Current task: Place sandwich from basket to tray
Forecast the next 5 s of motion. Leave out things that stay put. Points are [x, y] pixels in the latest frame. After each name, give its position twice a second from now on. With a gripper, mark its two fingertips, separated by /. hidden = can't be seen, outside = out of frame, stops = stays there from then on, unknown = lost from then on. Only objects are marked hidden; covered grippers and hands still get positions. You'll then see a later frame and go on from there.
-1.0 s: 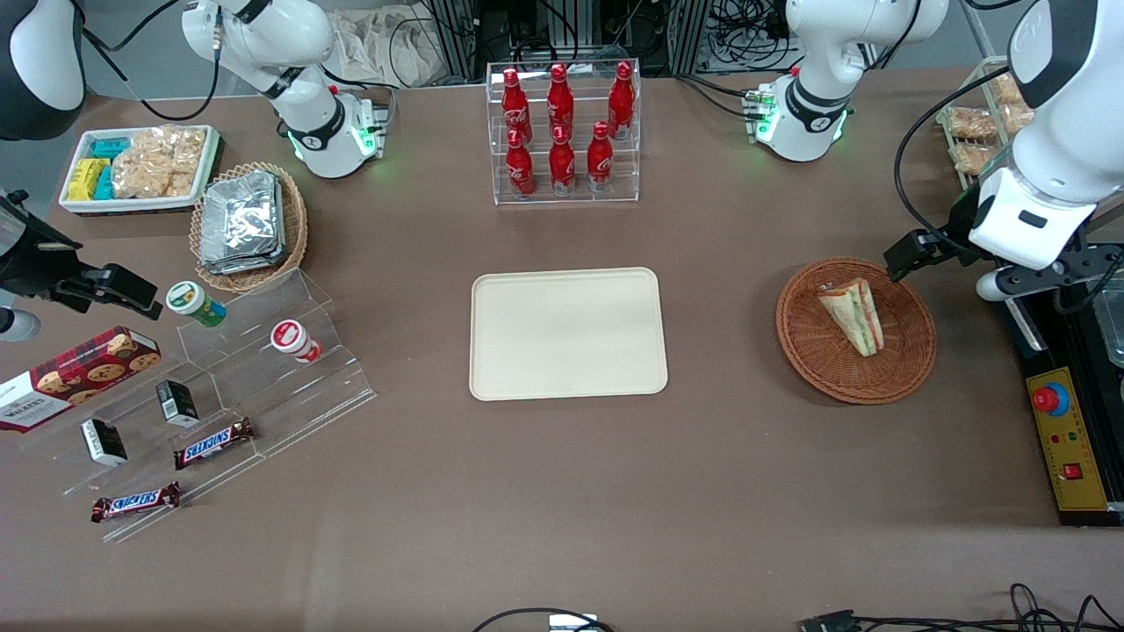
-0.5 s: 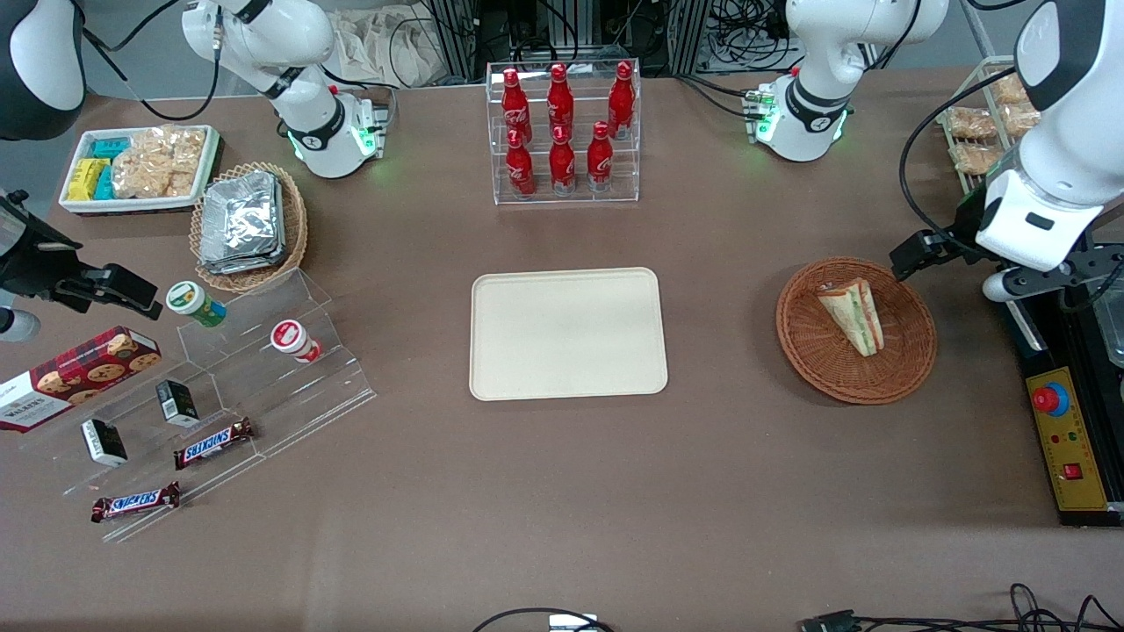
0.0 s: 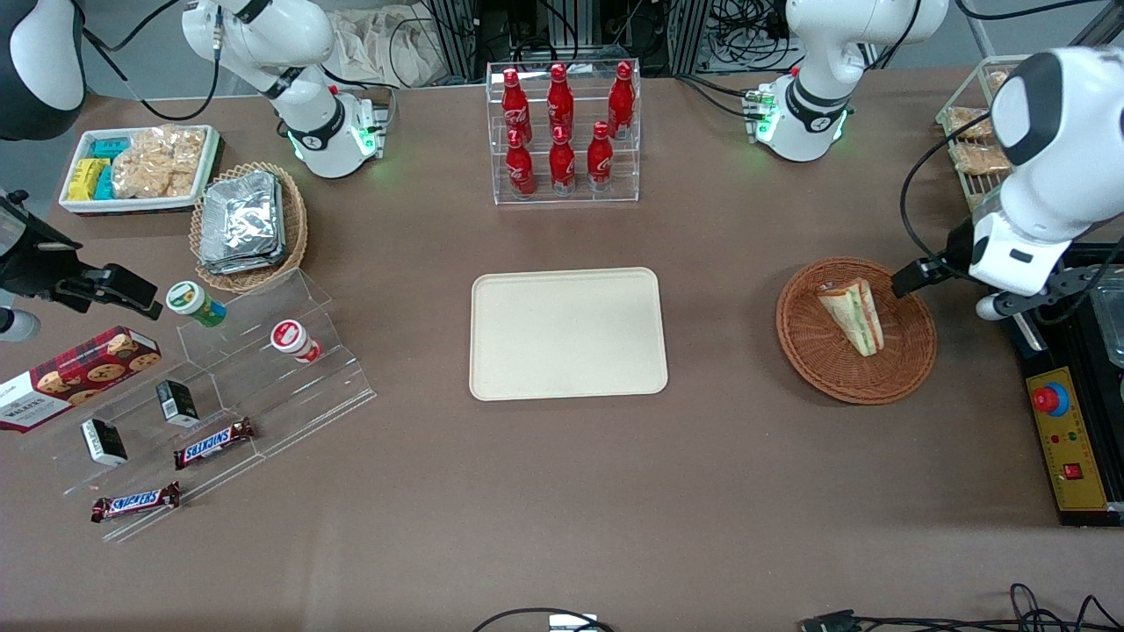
wrapped triangular sandwich: [854, 314] [854, 314] [854, 314] [855, 314] [859, 313] [926, 276] [967, 261] [839, 273] [691, 288] [653, 308] [636, 327]
gripper: [899, 292]/[951, 272] [861, 300]/[905, 283] [840, 314]/[881, 297] [844, 314]/[868, 304] [855, 309]/[866, 305] [922, 270]/[932, 267] [977, 248]/[989, 245] [808, 249]/[818, 248] [664, 252]/[673, 252] [641, 292]/[649, 291] [633, 313]/[641, 314]

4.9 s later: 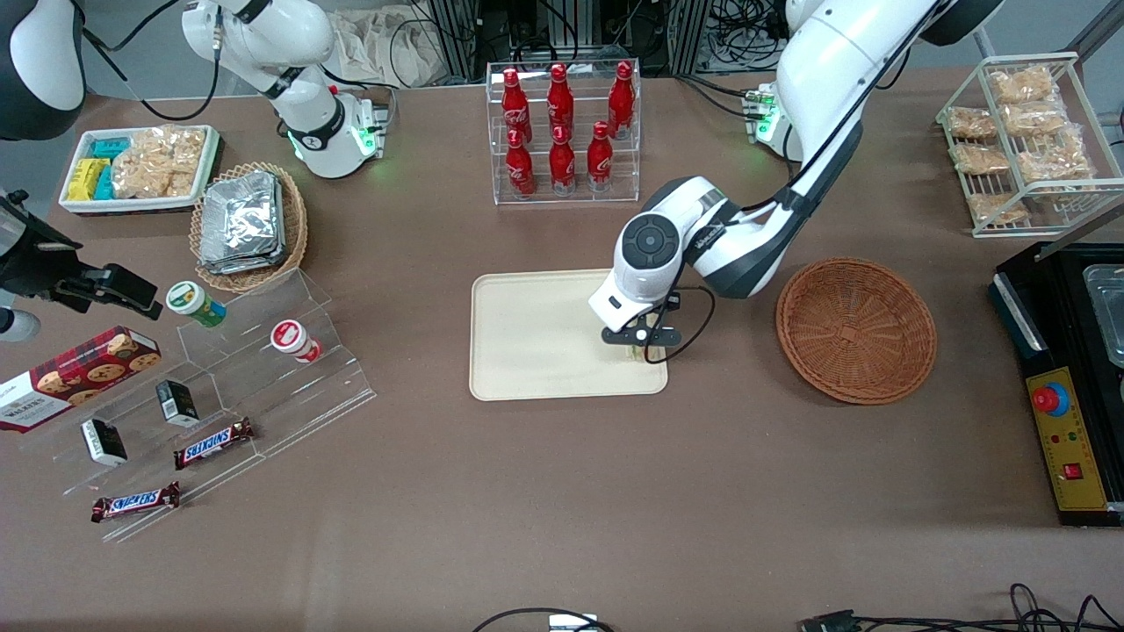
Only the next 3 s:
gripper: [635, 312]/[642, 312] [634, 317]/[642, 317] [622, 317]/[657, 317] [617, 318]/[664, 318] [679, 319]/[734, 311] [856, 316]/[918, 303] [928, 304]/[989, 288]

